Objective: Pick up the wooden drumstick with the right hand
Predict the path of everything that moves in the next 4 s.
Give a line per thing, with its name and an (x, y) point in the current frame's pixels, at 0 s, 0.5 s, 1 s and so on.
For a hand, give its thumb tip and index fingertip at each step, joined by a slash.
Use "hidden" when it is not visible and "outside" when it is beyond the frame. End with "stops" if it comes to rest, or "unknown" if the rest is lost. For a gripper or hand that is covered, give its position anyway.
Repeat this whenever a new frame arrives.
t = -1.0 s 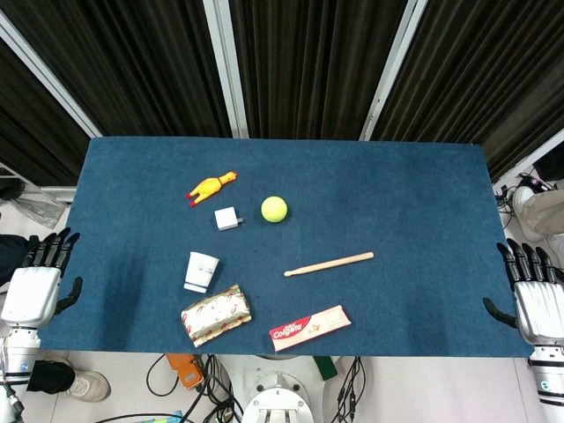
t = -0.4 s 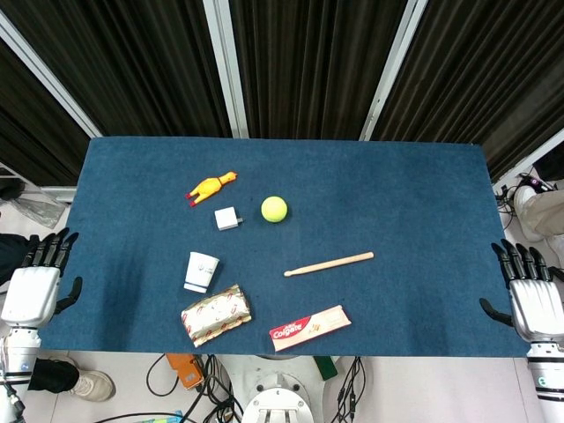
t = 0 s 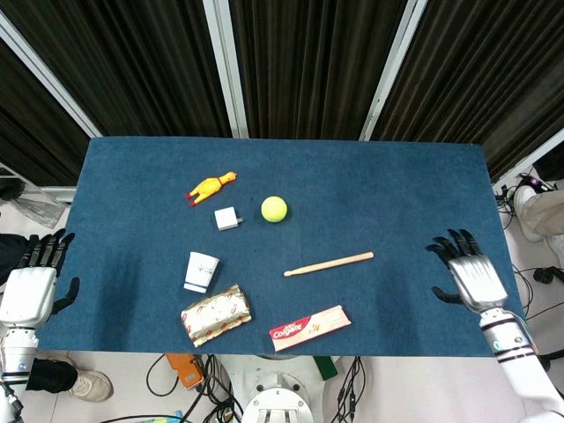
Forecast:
wooden drumstick: (330, 264) (330, 264) (330, 264) (330, 264) (330, 264) (329, 264) (326, 260) (314, 245) (300, 226)
left robot hand: (76, 278)/(73, 234) (72, 279)/(68, 234) (70, 278)/(63, 234) (70, 278)/(64, 234) (70, 278)/(64, 234) (65, 277)/(58, 232) (66, 277)/(58, 233) (66, 278)/(54, 235) (67, 279)/(52, 238)
right robot hand: (434, 289)/(427, 248) (364, 277)/(355, 252) (337, 264)/(328, 244) (334, 269)/(325, 249) (329, 270)/(322, 256) (326, 270)/(320, 256) (324, 266)/(317, 254) (314, 251)/(308, 239) (300, 232)/(296, 219)

